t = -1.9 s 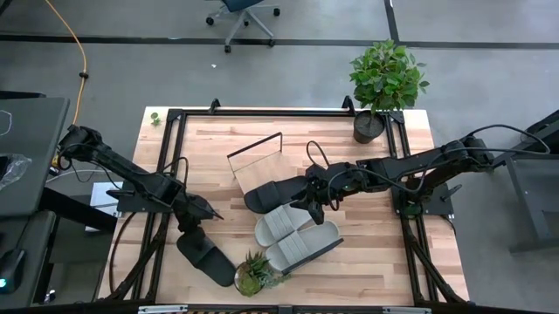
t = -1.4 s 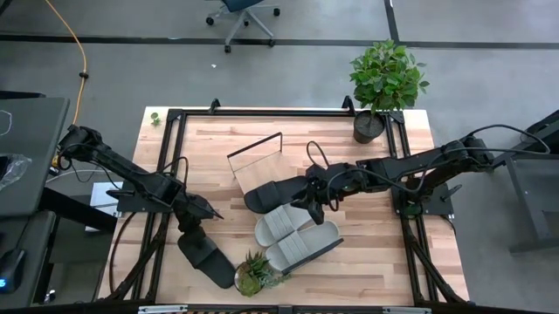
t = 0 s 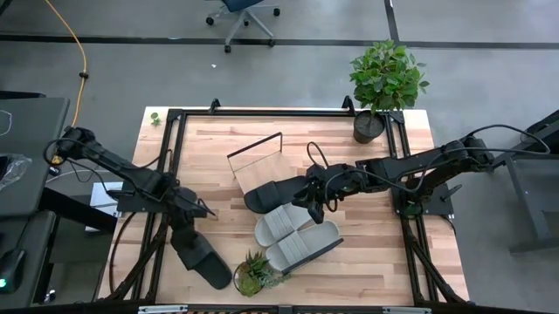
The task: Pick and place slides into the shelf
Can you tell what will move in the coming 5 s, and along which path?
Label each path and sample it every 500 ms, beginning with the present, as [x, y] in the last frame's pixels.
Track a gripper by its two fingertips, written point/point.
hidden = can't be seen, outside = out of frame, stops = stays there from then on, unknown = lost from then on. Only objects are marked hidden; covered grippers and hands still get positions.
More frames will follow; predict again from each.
black slide sandal: [203, 260] [206, 245] [215, 228] [226, 209] [237, 190] [246, 178] [259, 174] [264, 171] [261, 171] [258, 169] [263, 168]
robot's left gripper: [192, 249]/[192, 249] [192, 241]/[192, 241] [196, 227]/[196, 227] [210, 201]/[210, 201] [218, 190]/[218, 190] [231, 186]/[231, 186] [243, 177]/[243, 177] [255, 175]/[255, 175] [253, 174]/[253, 174] stops

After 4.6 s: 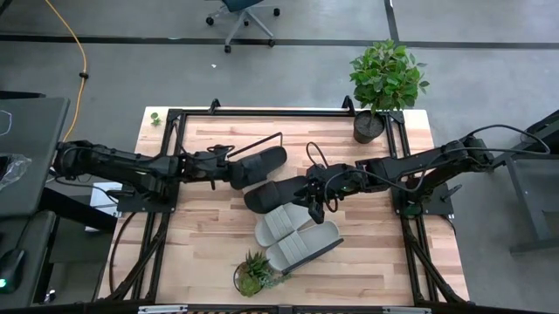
robot's left gripper: [251, 170]/[251, 170] [257, 171]/[257, 171] [260, 174]/[261, 174] [257, 177]/[261, 178] [256, 181]/[262, 184] [253, 183]/[261, 187] [242, 181]/[251, 185] [235, 185]/[242, 191] [228, 197]/[229, 208] [225, 199]/[226, 201] [224, 195]/[224, 196]
robot's right gripper: [293, 202]/[294, 196] [293, 201]/[294, 194] [293, 201]/[294, 194] [293, 201]/[294, 194] [293, 201]/[294, 194] [293, 201]/[294, 194] [293, 201]/[295, 194] [294, 195]/[297, 188] [294, 192]/[297, 186] [292, 175]/[297, 171] [290, 163]/[295, 161]

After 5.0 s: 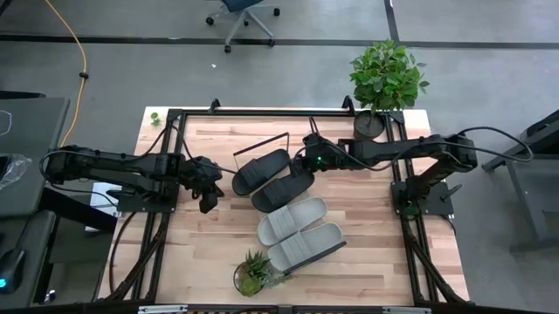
robot's left gripper: [224, 195]/[224, 196] [228, 194]/[228, 194] [235, 187]/[235, 187] stops
robot's right gripper: [290, 163]/[295, 161] [290, 163]/[295, 161] [290, 167]/[295, 165] [290, 166]/[295, 164] [277, 166]/[282, 164] [286, 182]/[291, 179] [281, 188]/[285, 185] [284, 187]/[288, 184] [281, 188]/[285, 185] [286, 185]/[291, 183] [285, 190]/[290, 187]

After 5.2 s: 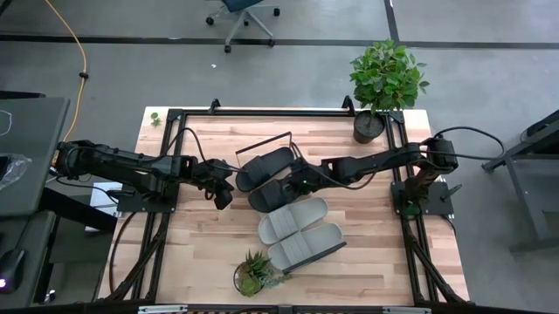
robot's right gripper: [283, 190]/[288, 187] [283, 193]/[288, 190] [281, 195]/[285, 192] [283, 185]/[288, 182] [291, 162]/[297, 161] [299, 161]/[305, 159] [321, 155]/[327, 153] [322, 165]/[325, 167] [310, 156]/[314, 158] [295, 156]/[300, 157] [292, 155]/[297, 156]

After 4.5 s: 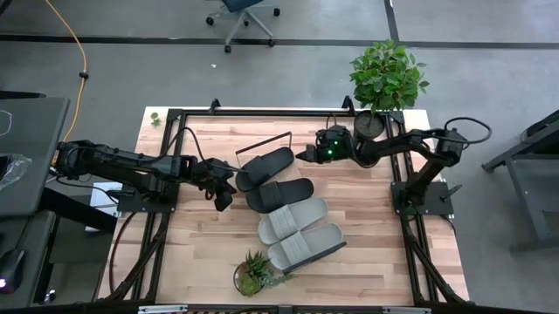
robot's left gripper: [236, 192]/[236, 192] [236, 191]/[236, 191] [236, 192]/[236, 192] [236, 192]/[236, 192] [236, 192]/[236, 192] [236, 191]/[236, 191] [236, 191]/[236, 191] [236, 191]/[236, 191] [236, 189]/[236, 189] [235, 180]/[235, 180] [234, 173]/[234, 173]
robot's right gripper: [295, 156]/[300, 157] [292, 155]/[297, 156] [288, 155]/[293, 156] [290, 155]/[292, 156] [290, 158]/[293, 159] [298, 159]/[301, 159] [299, 166]/[301, 166] [298, 168]/[302, 167] [299, 165]/[304, 165] [304, 159]/[309, 159] [306, 152]/[312, 152]

